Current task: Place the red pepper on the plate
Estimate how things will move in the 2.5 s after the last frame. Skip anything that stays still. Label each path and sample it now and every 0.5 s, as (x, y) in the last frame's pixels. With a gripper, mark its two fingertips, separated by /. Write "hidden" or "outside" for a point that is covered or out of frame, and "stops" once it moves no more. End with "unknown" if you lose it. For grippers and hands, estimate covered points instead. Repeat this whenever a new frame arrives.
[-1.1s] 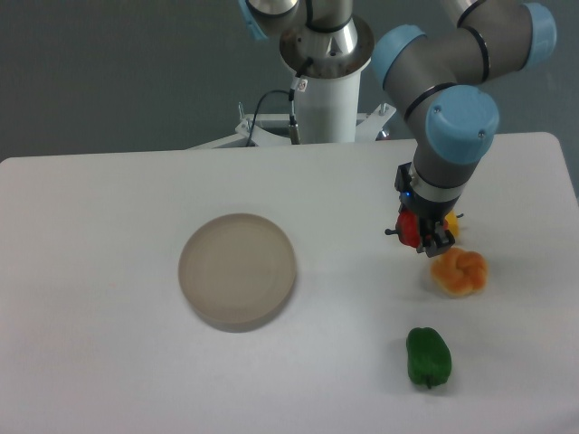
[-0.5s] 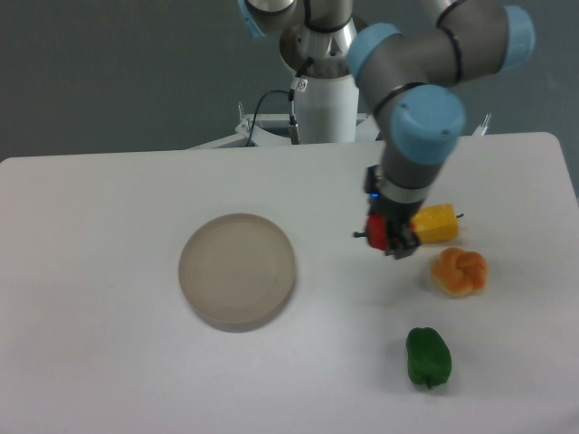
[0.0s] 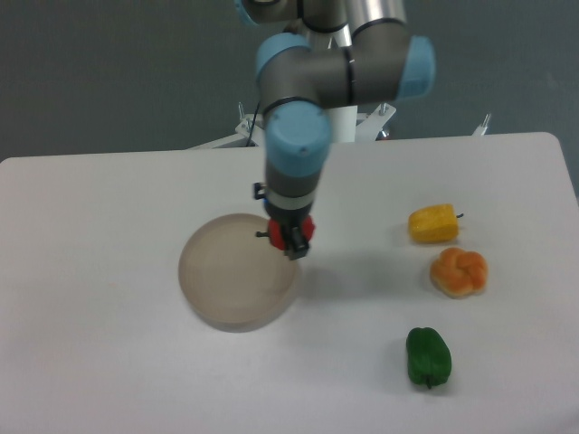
red bell pepper: (289, 232) (258, 245) (239, 252) stops
gripper: (288, 243)/(282, 227) (242, 259)/(236, 245) (237, 273)/(225, 241) (272, 282)/(251, 242) (373, 282)/(349, 239) (412, 276)/(393, 231)

